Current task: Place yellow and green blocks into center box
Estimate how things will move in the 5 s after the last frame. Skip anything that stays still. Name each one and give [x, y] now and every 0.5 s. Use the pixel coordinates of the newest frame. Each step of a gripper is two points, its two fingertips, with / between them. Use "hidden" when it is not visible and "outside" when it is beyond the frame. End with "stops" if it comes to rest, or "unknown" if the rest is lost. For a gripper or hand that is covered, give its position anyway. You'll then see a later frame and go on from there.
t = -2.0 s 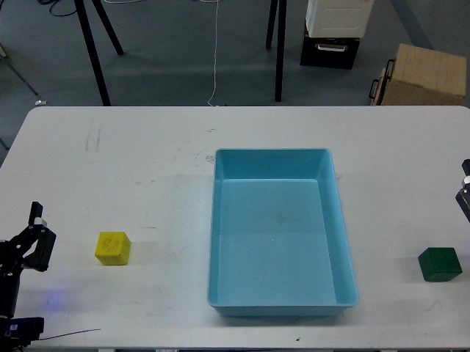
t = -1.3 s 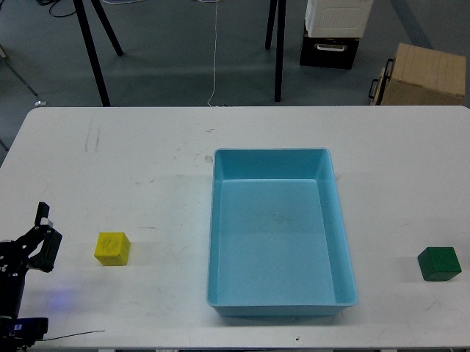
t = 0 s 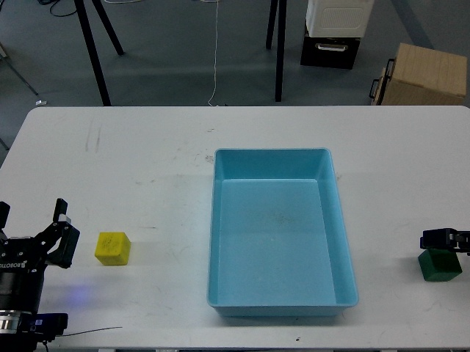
green block: [440, 264] [438, 264] [432, 252] [385, 201] [284, 209] [270, 231] [258, 248] stops
left gripper: [62, 201]/[4, 205] [64, 204]/[6, 207] [65, 205]/[7, 208] [67, 205]/[9, 208] [71, 205]/[14, 208] [73, 200]/[15, 202] [73, 195]/[17, 197] [74, 195]/[18, 197] [68, 192]/[11, 194] outside outside
right gripper: [422, 243]/[426, 238] [410, 254]/[414, 248] [411, 252]/[413, 246] [371, 202]/[371, 197] [281, 191]/[282, 179] [317, 129]/[324, 88] [343, 61]/[364, 1] [435, 76]/[468, 45] [467, 158]/[469, 148] [461, 158]/[469, 149] [454, 157]/[469, 148]

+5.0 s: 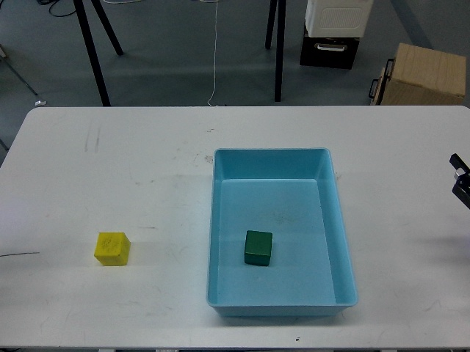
yellow block: [112, 249] [112, 249] [112, 249] [112, 249] [112, 249] [112, 249] [112, 249] [113, 250] [108, 248] [119, 240] [225, 205]
left gripper: outside [123, 96]/[92, 35] [151, 111]/[164, 60] [108, 204]/[111, 193] [103, 244]/[104, 240] [116, 246]/[119, 239] [117, 247]/[119, 242] [124, 247]/[128, 240] [119, 249]/[125, 241] [128, 243]/[136, 235] [236, 211]/[246, 214]
right gripper: [454, 157]/[469, 148] [452, 159]/[469, 150] [449, 163]/[469, 154] [449, 163]/[469, 155] [451, 164]/[469, 155] [452, 168]/[469, 159] [453, 170]/[469, 161] [454, 171]/[469, 163] [456, 172]/[469, 163] [458, 171]/[469, 163] [465, 170]/[469, 162]

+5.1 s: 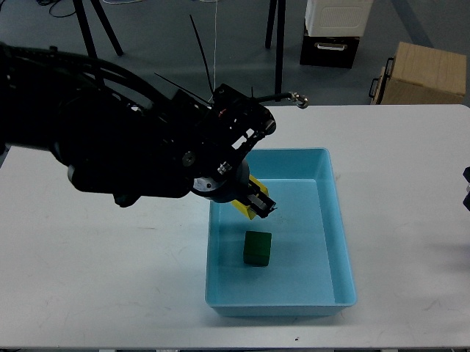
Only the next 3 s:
yellow block: [249, 197] [251, 229] [254, 243] stops
left gripper: [261, 204]/[271, 209] [262, 229]/[272, 233] [284, 182]/[293, 180] [314, 82]/[323, 73] outside outside [0, 207]/[0, 210]
right gripper: [467, 170]/[469, 161] outside outside outside outside outside [469, 183]/[469, 176]

